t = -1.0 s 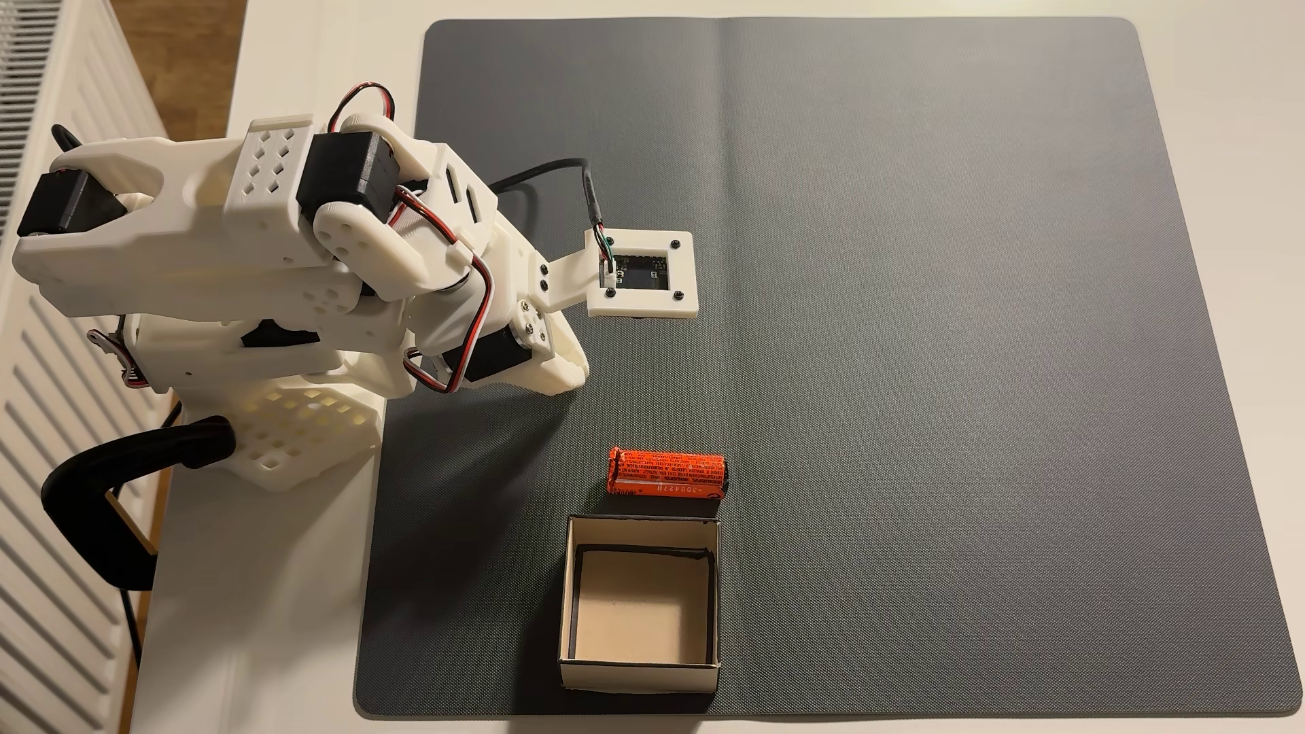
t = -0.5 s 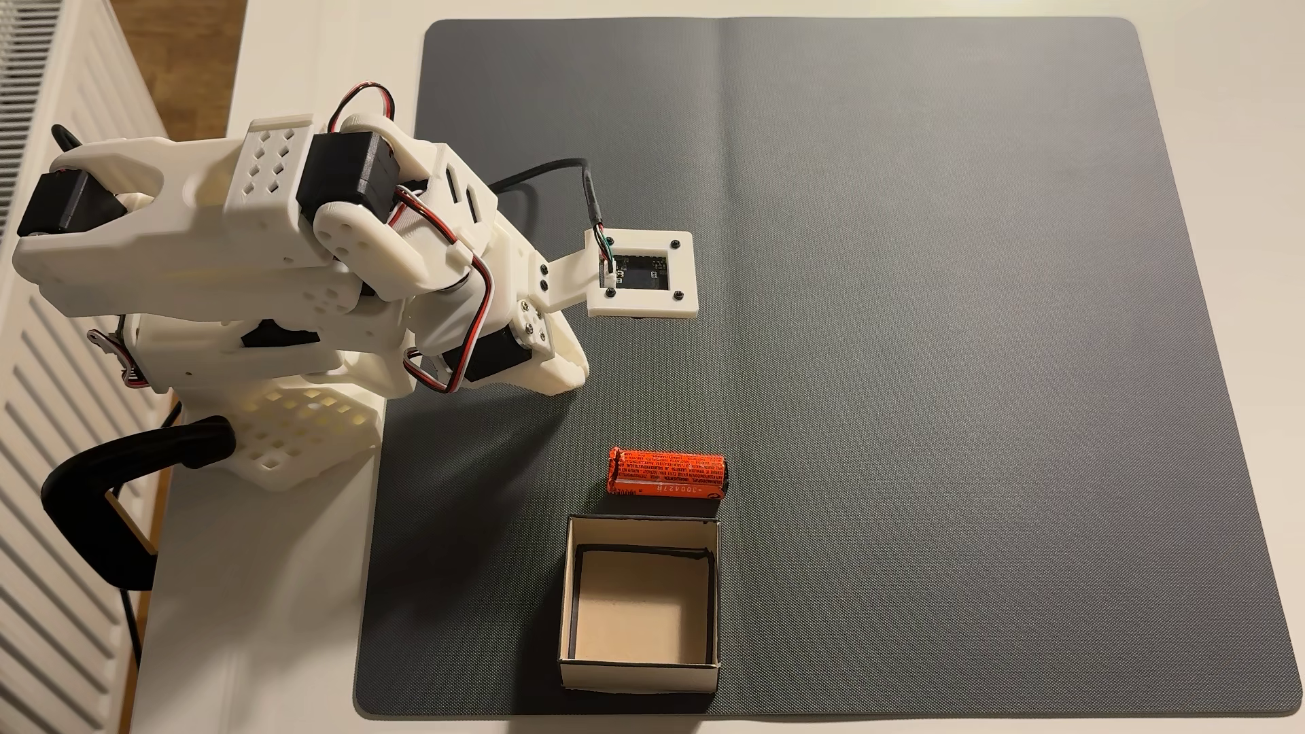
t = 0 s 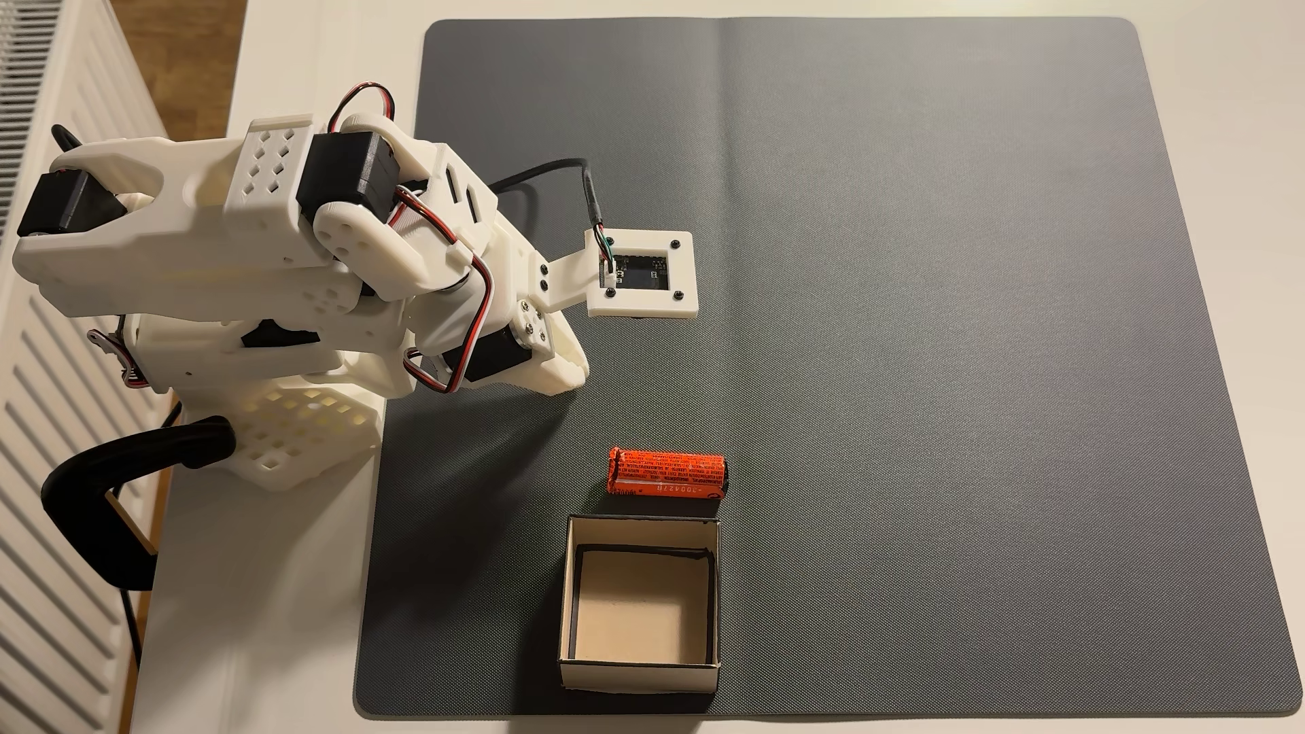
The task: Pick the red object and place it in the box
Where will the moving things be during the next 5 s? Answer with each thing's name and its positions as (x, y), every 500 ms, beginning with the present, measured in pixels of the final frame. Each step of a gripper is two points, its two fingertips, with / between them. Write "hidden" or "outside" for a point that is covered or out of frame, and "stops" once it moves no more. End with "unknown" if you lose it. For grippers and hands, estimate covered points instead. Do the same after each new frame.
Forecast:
red cylindrical object: (669, 473) (669, 473) (669, 473) (669, 473) (669, 473) (669, 473) (669, 473) (669, 473) (669, 471) (675, 452) (673, 447)
gripper: (615, 392)/(615, 392) (651, 376)/(651, 376) (675, 363)/(675, 363) (690, 427)/(657, 432) (706, 427)/(671, 432) (716, 444)/(678, 447) (708, 469)/(670, 469) (689, 483)/(650, 479) (694, 491)/(658, 488) (709, 486)/(691, 484) (728, 425)/(708, 424)

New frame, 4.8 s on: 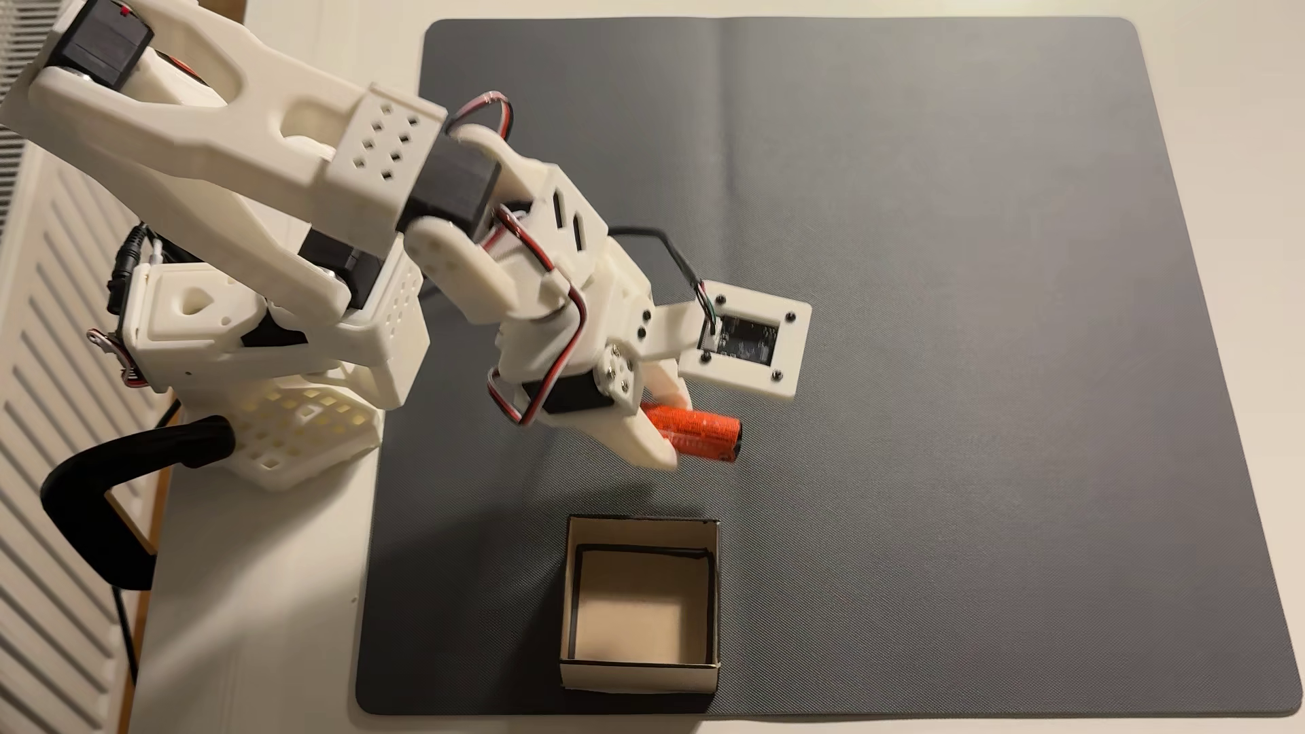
red cylindrical object: (683, 430) (658, 471) (632, 512) (624, 540) (628, 559) (631, 579) stops
gripper: (724, 449)/(704, 447) (673, 464)/(656, 464) (644, 542)/(629, 540) (655, 549)/(639, 547) (656, 551)/(625, 548) (722, 363)/(716, 363) (702, 284)/(702, 284) (667, 361)/(667, 361) (621, 377)/(621, 378) stops

